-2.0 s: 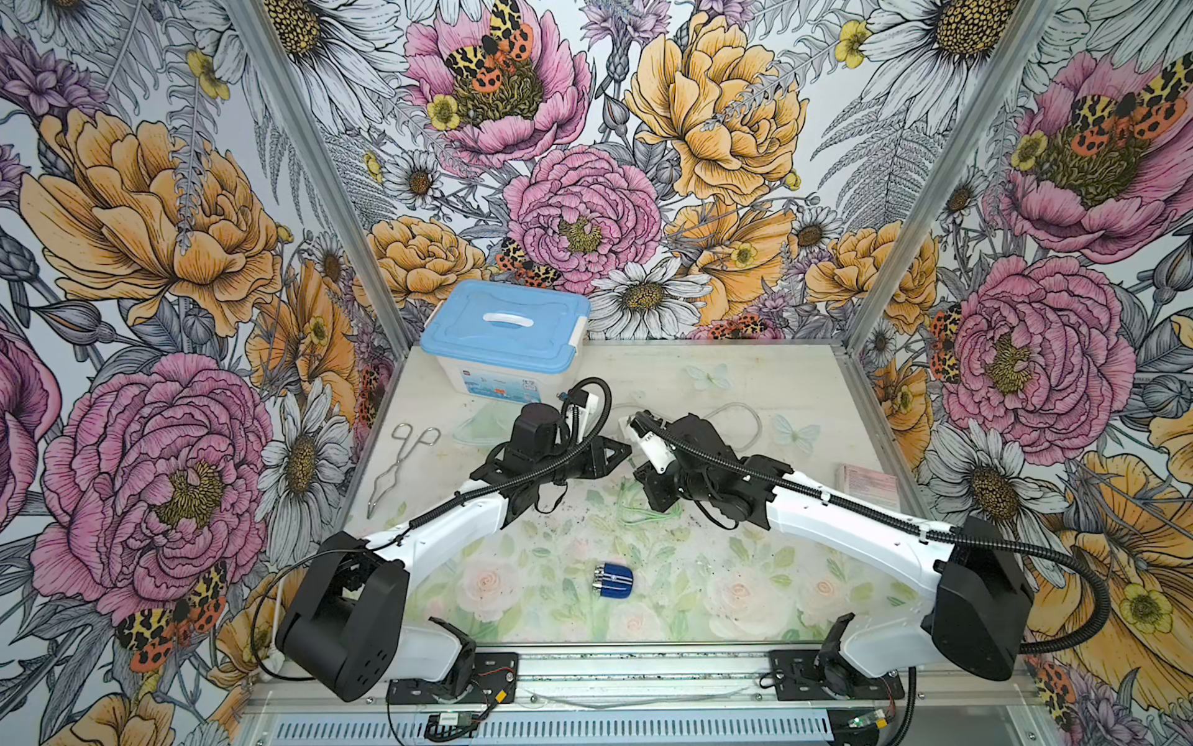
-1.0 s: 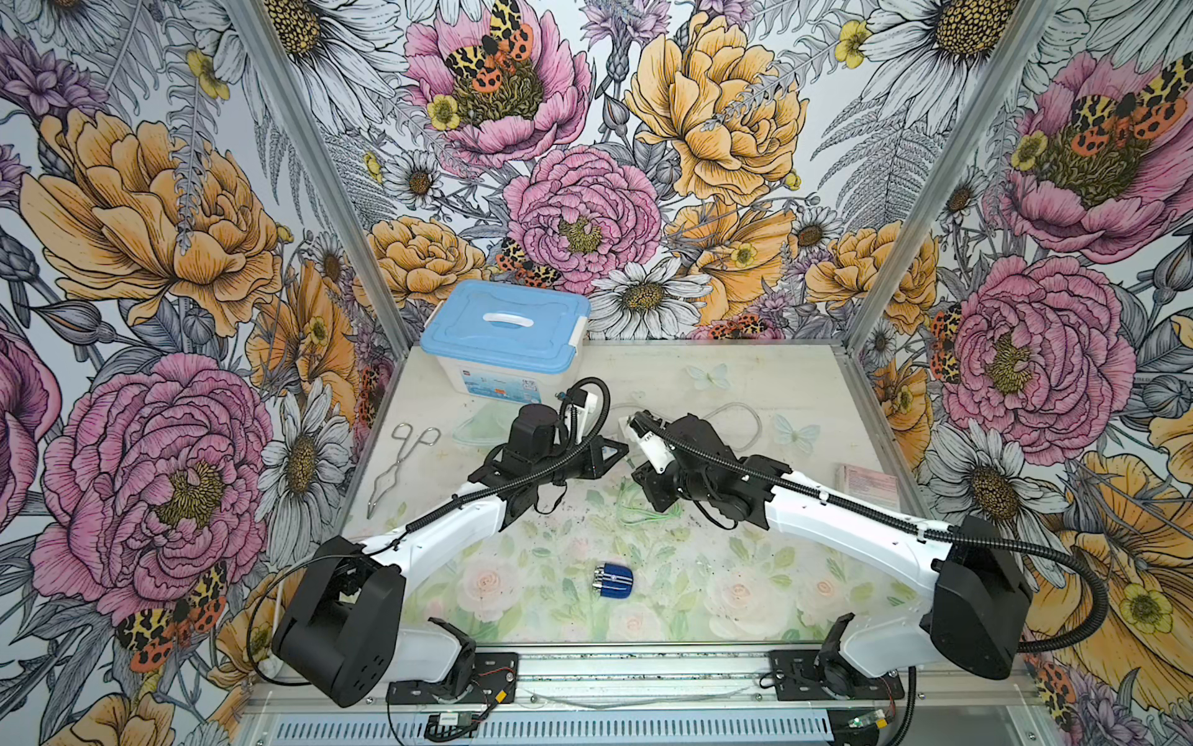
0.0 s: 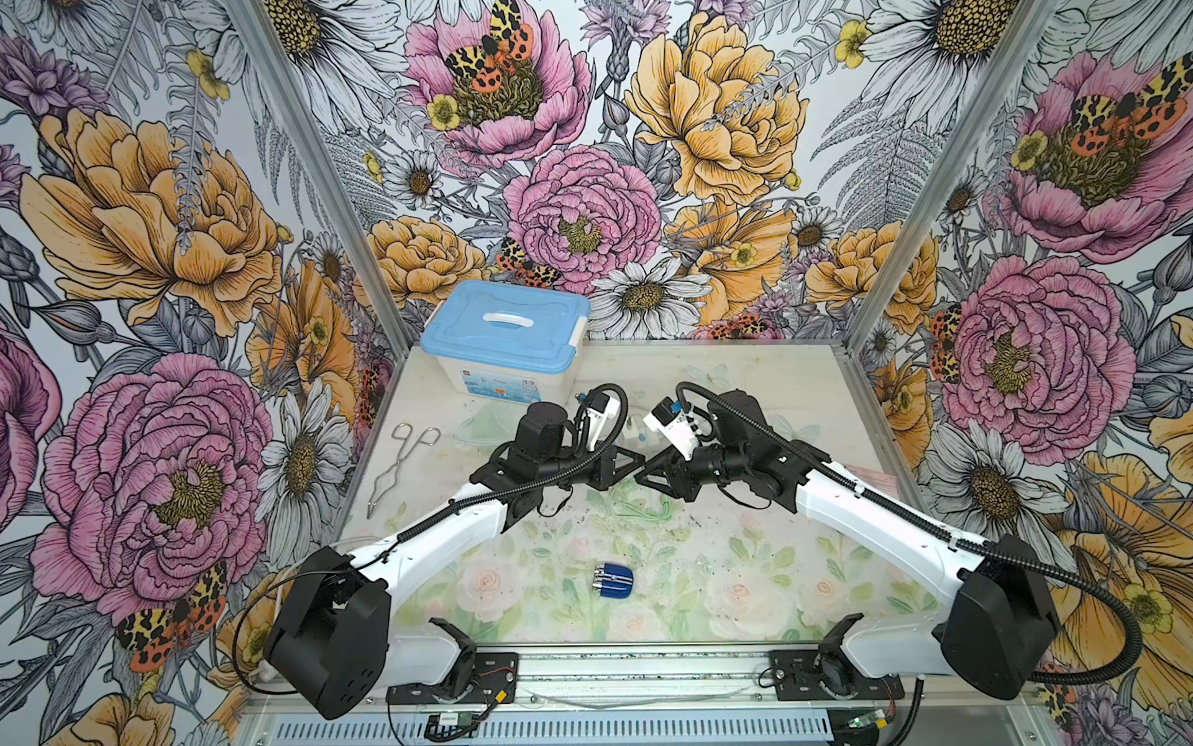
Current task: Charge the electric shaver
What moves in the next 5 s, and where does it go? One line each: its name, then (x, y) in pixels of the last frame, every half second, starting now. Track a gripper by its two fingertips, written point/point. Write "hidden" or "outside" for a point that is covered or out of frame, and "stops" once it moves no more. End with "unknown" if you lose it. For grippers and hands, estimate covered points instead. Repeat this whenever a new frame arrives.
robot's left gripper: (642, 460)/(644, 461) (644, 460)/(645, 461) (589, 436)/(622, 448) (599, 515)/(620, 566) (613, 546)/(611, 602) (617, 555)/(612, 609) (609, 558)/(604, 607) (606, 568)/(603, 603) (617, 565)/(616, 598) stops
robot's right gripper: (637, 478)/(643, 469) (641, 473)/(643, 471) (649, 478)/(651, 477) (686, 471)/(688, 470) (687, 474)/(689, 472) (685, 472)/(688, 471) (689, 473)/(691, 472) stops

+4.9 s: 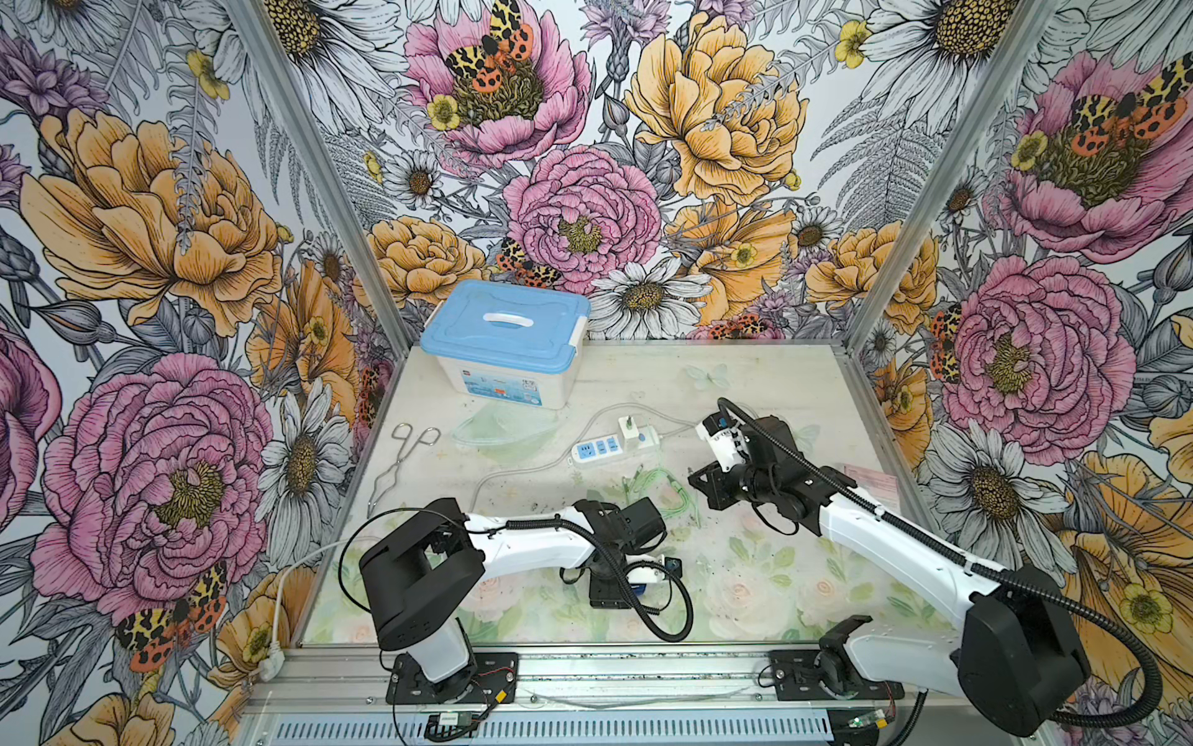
blue electric shaver: (628, 584) hidden (595, 546) (596, 546) (602, 543) (604, 541) (607, 540) (614, 535) (616, 536) (622, 543) (628, 552)
robot's left gripper: (620, 567)/(618, 606) (625, 571)/(624, 597) (600, 523)/(607, 554) (599, 515)/(607, 547) (609, 519)/(615, 552) (612, 520)/(617, 553) (612, 522)/(616, 555) (611, 522)/(610, 555) (611, 517)/(608, 550) (621, 528)/(611, 560) (630, 543)/(617, 573)
robot's right gripper: (691, 479)/(694, 478) (693, 484)/(695, 483) (669, 508)/(671, 507) (655, 546)/(656, 544) (645, 544)/(647, 542) (643, 542)/(644, 540) (642, 544)/(644, 542) (640, 550)/(641, 548) (639, 552)/(640, 551) (645, 564)/(646, 562) (652, 577)/(653, 576)

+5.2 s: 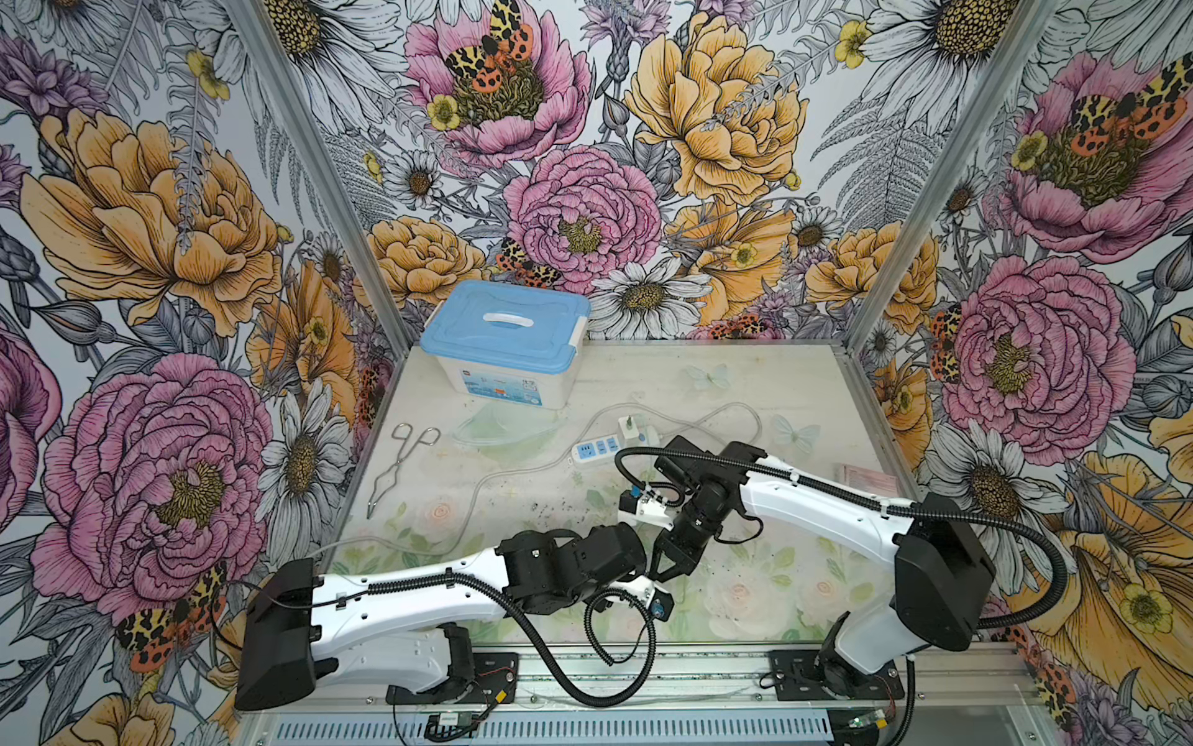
robot's left gripper: (631, 545)/(618, 575) (643, 552)/(630, 583) (635, 568)/(627, 601) (628, 550)/(628, 583) (639, 551)/(642, 583) (641, 557)/(652, 588) (633, 555)/(653, 579) (626, 566)/(647, 589) (625, 560)/(651, 587) (626, 566)/(655, 589) (620, 577)/(650, 599)
robot's right gripper: (653, 579)/(654, 578) (656, 569)/(657, 567) (652, 544)/(653, 542) (667, 532)/(668, 530) (667, 526)/(669, 524) (670, 514)/(672, 513) stops

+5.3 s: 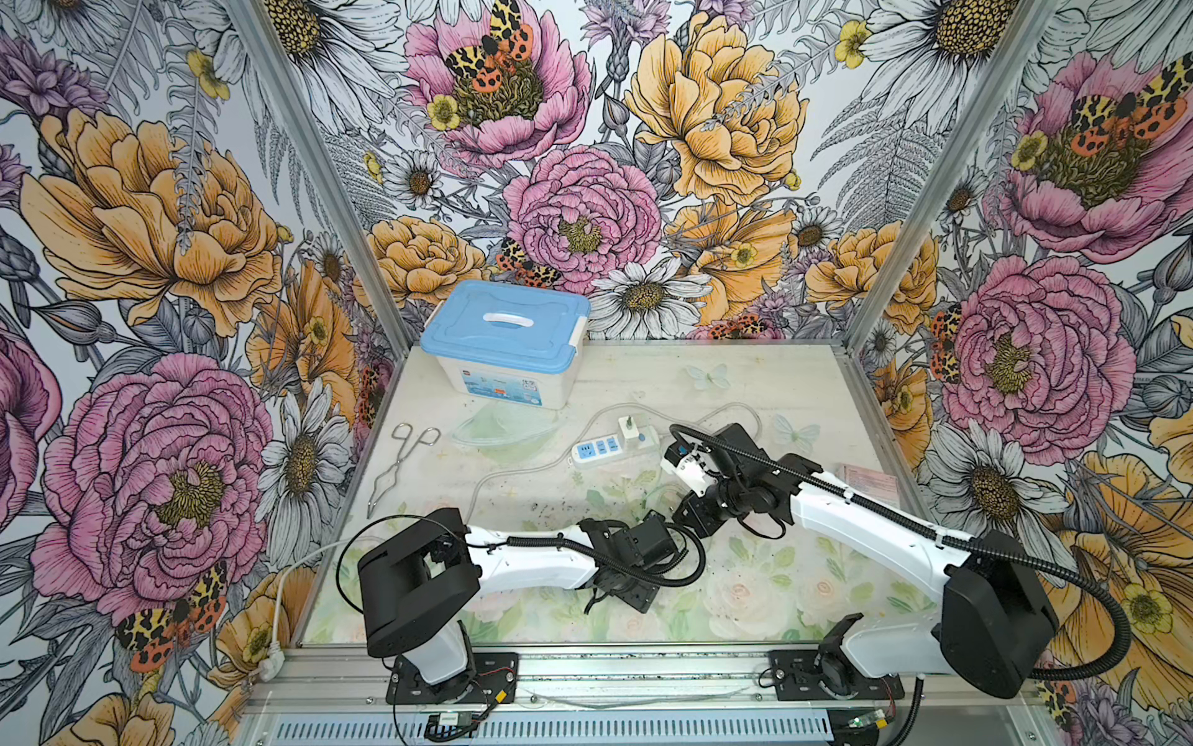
robot's left gripper: (617, 572)/(649, 593) (608, 568)/(645, 584) (616, 564)/(653, 579) (622, 566)/(645, 575) (611, 559)/(637, 574) (591, 519)/(606, 550) (593, 538)/(596, 572) stops
robot's right gripper: (676, 518)/(678, 517) (676, 518)/(678, 517) (677, 517)/(679, 515) (679, 515)/(680, 513) (682, 511)/(684, 510) (668, 517)/(669, 515) (645, 549)/(646, 547) (634, 562)/(635, 560) stops

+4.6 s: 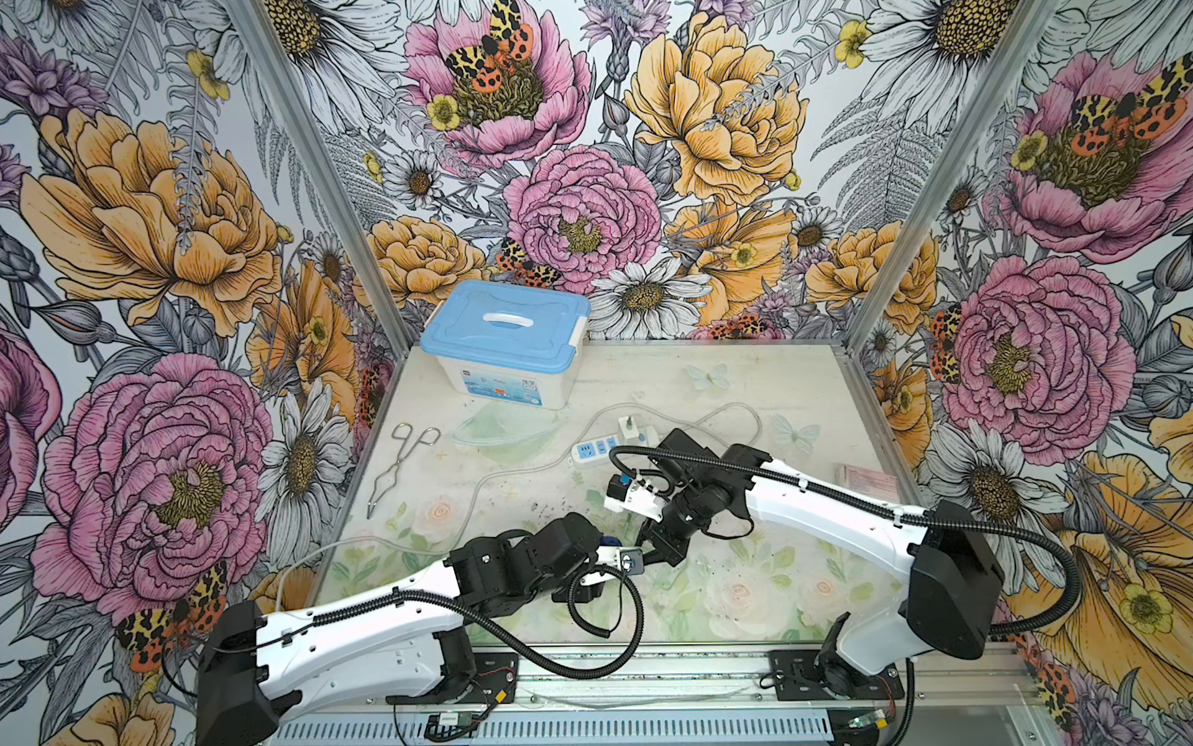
blue electric shaver: (604, 550) (604, 552) (604, 550) (607, 554) (615, 564) (623, 573) stops
robot's left gripper: (601, 537)/(604, 571) (602, 539)/(604, 573) (600, 536)/(602, 570) (602, 540)/(602, 574) (614, 552)/(608, 585) (622, 563)/(612, 596) stops
robot's right gripper: (633, 564)/(634, 562) (632, 563)/(633, 561) (631, 564)/(632, 562) (631, 569)/(632, 567) (640, 581)/(640, 579) stops

